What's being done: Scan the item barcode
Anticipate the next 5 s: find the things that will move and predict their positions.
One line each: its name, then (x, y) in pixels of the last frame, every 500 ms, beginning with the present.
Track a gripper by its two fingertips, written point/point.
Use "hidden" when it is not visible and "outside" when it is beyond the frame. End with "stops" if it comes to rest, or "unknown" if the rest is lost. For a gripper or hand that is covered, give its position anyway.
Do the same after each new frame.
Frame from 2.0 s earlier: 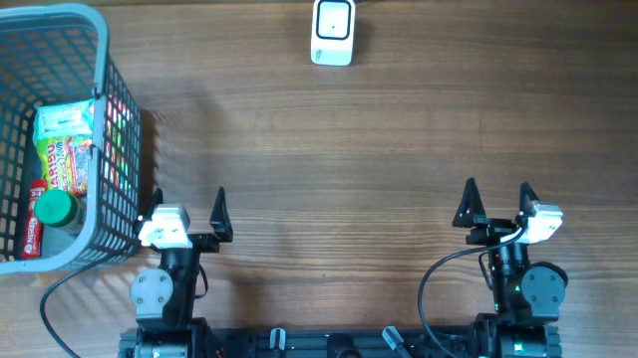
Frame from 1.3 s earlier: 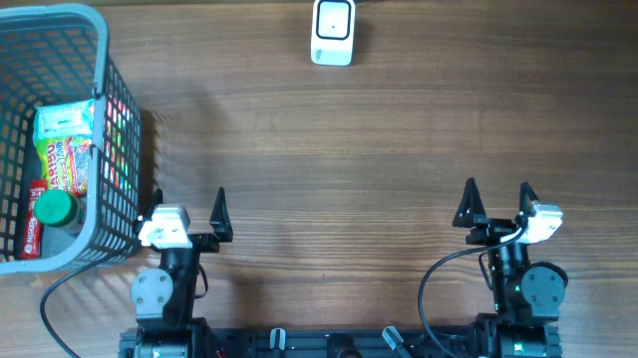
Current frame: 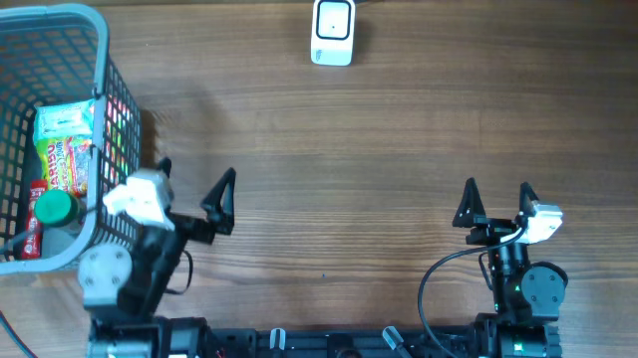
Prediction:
green-lidded jar: (60, 211) hidden hidden (60, 211) (60, 211) (60, 211) (60, 211) (60, 211) (62, 212) (59, 204) (44, 169)
robot's left gripper: (173, 160)/(228, 169) (189, 157)/(238, 155) (133, 97)/(194, 85) outside outside (12, 224)/(40, 174) (34, 232)/(60, 185) (41, 227)/(65, 182) (54, 224)/(74, 185) (65, 222)/(78, 197) (35, 181)/(48, 153)

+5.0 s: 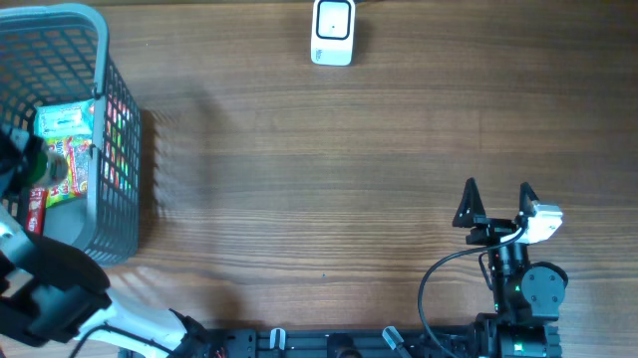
green-lidded jar: (44, 169) (138, 62) (288, 106) (356, 156) (366, 162) stops
robot's left gripper: (35, 181)/(48, 153) (113, 66)/(138, 40) (300, 112)/(324, 94) (345, 165)/(362, 147) (358, 166)/(377, 144) (350, 176)/(380, 144) (232, 66)/(283, 21) outside/(8, 80) (45, 167)/(51, 115) (88, 187)/(93, 144) (93, 174)/(93, 174)

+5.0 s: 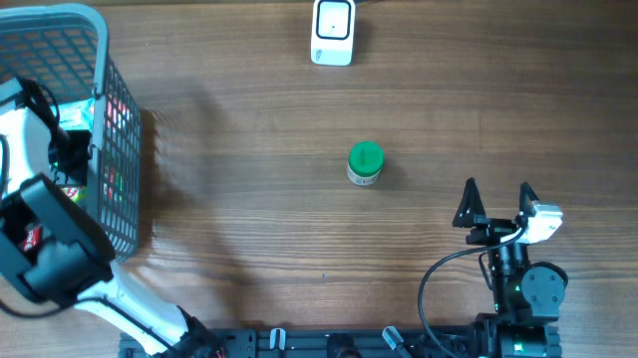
colourful Haribo candy bag: (82, 169) (77, 132) (269, 157) (308, 172) stops
small pink and white pack: (115, 111) (115, 111) (115, 111) (115, 111) (115, 111) (115, 111) (115, 111) (115, 111) (116, 111) (119, 111) (95, 104)
robot's left gripper: (93, 174)/(93, 174) (49, 115)/(49, 115) (277, 144)/(277, 144) (302, 177)/(324, 166) (271, 130)/(286, 121) outside/(4, 101) (32, 144)/(57, 92) (58, 109)/(89, 71) (86, 128)/(114, 93) (120, 122)/(134, 107) (84, 116)/(84, 116)

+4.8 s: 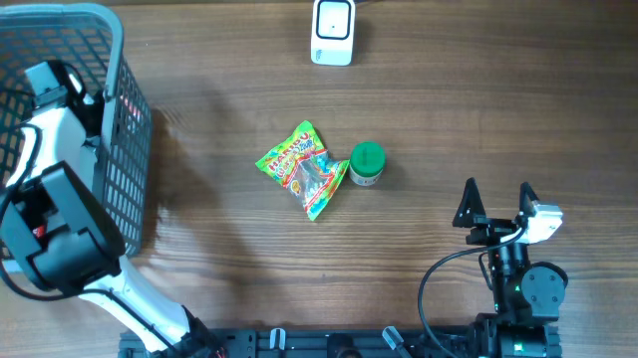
small pink and white pack: (122, 109) (54, 96) (132, 98) (201, 110) (236, 169) (255, 203) stops
teal wipes packet: hidden (71, 127) (71, 127) (71, 127) (71, 127) (71, 127) (71, 127) (71, 127) (71, 127) (73, 126) (51, 102)
robot's left gripper: (122, 119)/(122, 119) (48, 107)/(48, 107) (35, 86)/(35, 86) (209, 110)/(209, 110) (254, 185)/(254, 185) (252, 202)/(270, 163) (148, 91)/(187, 44) outside (64, 146)/(64, 98) (73, 144)/(73, 106) (82, 127)/(82, 126)

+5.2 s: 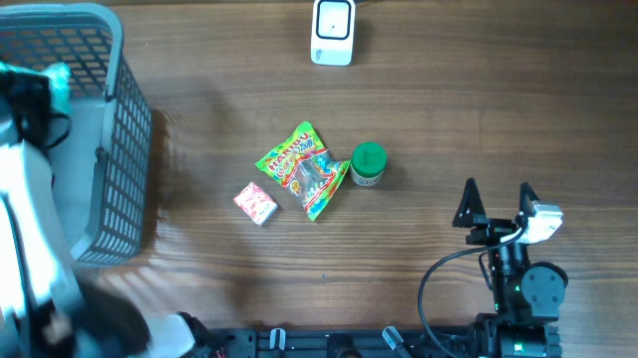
teal wipes packet: (36, 87) (192, 48) (427, 123) (429, 151) (430, 168) stops
robot's left gripper: (40, 96)/(40, 95) (203, 52)/(203, 52) (426, 122)/(426, 122) (433, 158)/(435, 158) (435, 151)/(445, 151) (371, 126)/(387, 126) (7, 156)/(42, 91) outside/(41, 143) (37, 199)/(37, 199) (31, 204)/(31, 204) (34, 217)/(34, 217)

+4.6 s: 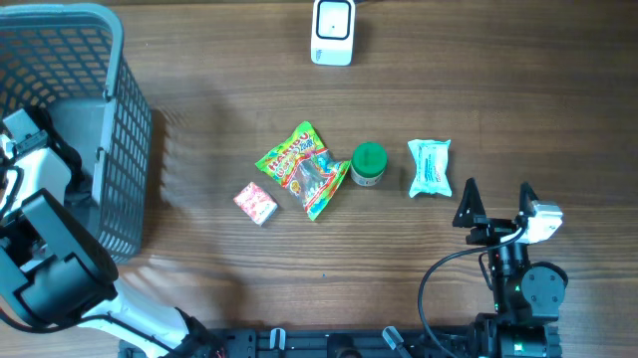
grey plastic basket: (67, 137) (67, 137) (69, 137) (76, 138) (82, 138) stops
red Nescafe stick sachet: hidden hidden hidden hidden (140, 152) (109, 144) (72, 133) (139, 93) (278, 128) (338, 148) (361, 126)
robot's left gripper: (31, 202)/(31, 202) (38, 216)/(38, 216) (92, 173)/(92, 173) (86, 157)/(136, 142) (110, 160)/(158, 157) (144, 157)/(144, 157) (65, 112)/(65, 112) (110, 89)/(110, 89) (288, 140)/(288, 140) (350, 173)/(350, 173) (258, 78)/(319, 79)

